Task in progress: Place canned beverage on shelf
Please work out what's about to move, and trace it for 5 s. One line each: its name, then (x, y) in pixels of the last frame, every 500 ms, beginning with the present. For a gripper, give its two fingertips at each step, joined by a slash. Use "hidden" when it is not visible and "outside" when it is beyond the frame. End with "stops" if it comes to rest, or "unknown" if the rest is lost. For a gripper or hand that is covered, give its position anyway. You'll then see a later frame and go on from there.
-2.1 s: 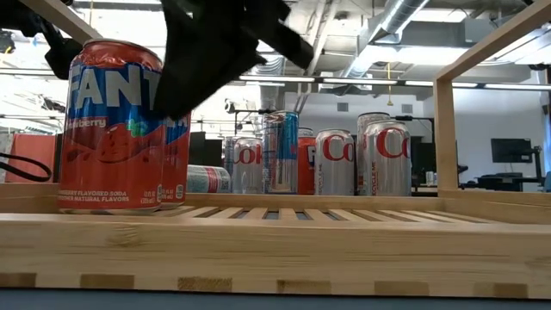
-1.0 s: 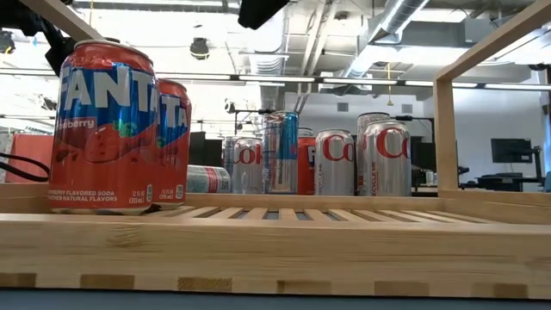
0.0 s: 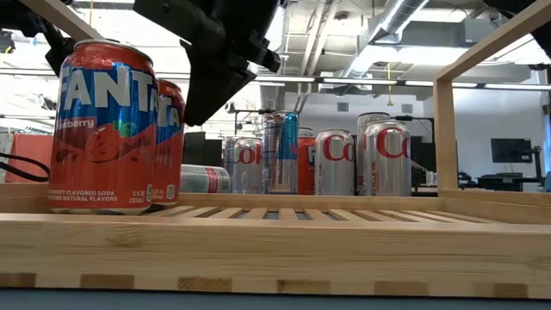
robot's left gripper: (120, 32)/outside (120, 32)/outside (120, 33)/outside (117, 50)/(98, 5) (117, 61)/(102, 19) (118, 64)/(106, 26) stops
robot's right gripper: (195, 120)/(195, 120) (233, 75)/(233, 75) (295, 43)/(302, 45) (297, 105)/(311, 106) (311, 107)/(300, 106) (315, 126)/(298, 124) (313, 136)/(296, 132) (317, 145)/(299, 142) (313, 151)/(296, 146) (316, 153)/(300, 149) (301, 147)/(300, 145)

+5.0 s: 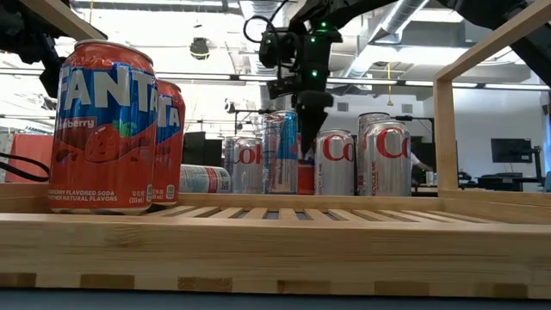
red strawberry Fanta can: (302, 166) (299, 161) (293, 130) (297, 73) (246, 41) (195, 8) (158, 4) (122, 31) (142, 73) (185, 96) (204, 107)
robot's right gripper: (301, 147)/(300, 145) (294, 145)/(303, 143) (285, 105)/(297, 107) (299, 47)/(311, 55) outside outside outside outside/(203, 4) outside/(224, 42) (221, 35)/(254, 71) (217, 34)/(252, 76)

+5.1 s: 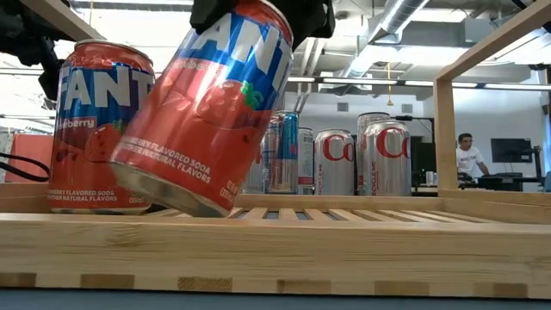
red strawberry Fanta can: (204, 108) (220, 112) (228, 115) (254, 127) (259, 129) (262, 127) (263, 128) (259, 130) (255, 132) (246, 133) (237, 132)
robot's left gripper: (117, 70)/(106, 34) (117, 70)/(106, 34) (117, 70)/(106, 34) (117, 70)/(106, 34) (117, 70)/(106, 34) (116, 71)/(106, 37) (116, 72)/(105, 38) (116, 76)/(106, 45) stops
robot's right gripper: (219, 39)/(253, 78) (230, 30)/(258, 77) (225, 34)/(257, 82) (246, 72)/(272, 94) (254, 76)/(275, 92) (259, 58)/(279, 92) (273, 88)/(290, 103) (259, 96)/(278, 101) (249, 91)/(271, 102) (227, 77)/(251, 98) (221, 54)/(253, 93)

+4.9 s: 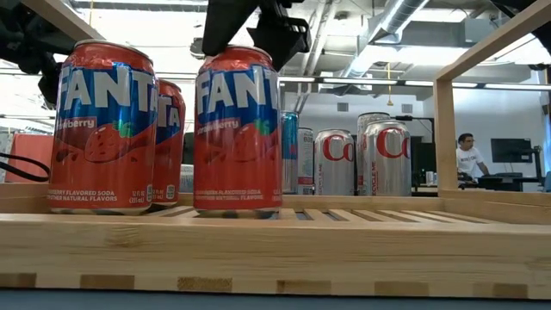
red strawberry Fanta can: (238, 132) (237, 132) (237, 132) (237, 132) (237, 132) (237, 132) (237, 132) (237, 132) (237, 132) (224, 127) (210, 122)
robot's left gripper: (115, 78)/(106, 48) (115, 78)/(106, 48) (115, 78)/(106, 47) (115, 78)/(106, 47) (116, 63)/(102, 22) (117, 61)/(103, 19) (117, 62)/(104, 20) (117, 63)/(105, 21) stops
robot's right gripper: (220, 58)/(252, 93) (219, 6)/(253, 70) (313, 41)/(328, 80) (300, 74)/(302, 75) outside (314, 9)/(314, 9) (273, 82)/(273, 82) (270, 109)/(270, 109) (256, 125)/(256, 125) (243, 130)/(243, 130) (239, 133)/(239, 133)

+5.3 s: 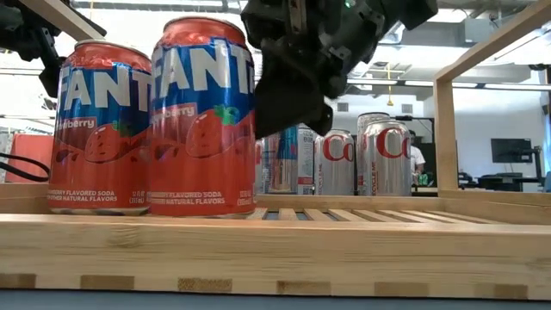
red strawberry Fanta can: (202, 120) (185, 114) (169, 108) (162, 108) (162, 108) (158, 107) (151, 105) (144, 104) (135, 101) (138, 101) (148, 103)
robot's right gripper: (233, 141)/(233, 141) (223, 138)/(223, 138) (191, 129)/(191, 129) (225, 104)/(225, 104) (242, 124)/(242, 124) (217, 112)/(217, 112) (257, 112)/(257, 112) (247, 109)/(247, 109) (218, 84)/(218, 84) (242, 115)/(242, 115) (232, 154)/(232, 154)

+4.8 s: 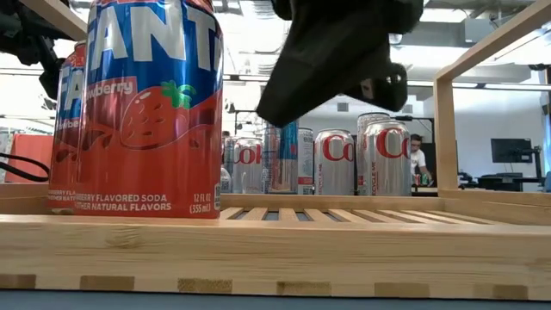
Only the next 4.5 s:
red strawberry Fanta can: (151, 102) (141, 103) (125, 105) (111, 105) (103, 103) (91, 100) (78, 97) (66, 94) (49, 93) (31, 92)
robot's right gripper: (264, 128)/(264, 128) (222, 169)/(222, 169) (185, 143)/(185, 143) (205, 163)/(205, 163) (176, 140)/(176, 140) (165, 130)/(165, 130) (175, 134)/(175, 134) (175, 126)/(175, 126) (160, 117)/(160, 117) (167, 118)/(167, 118)

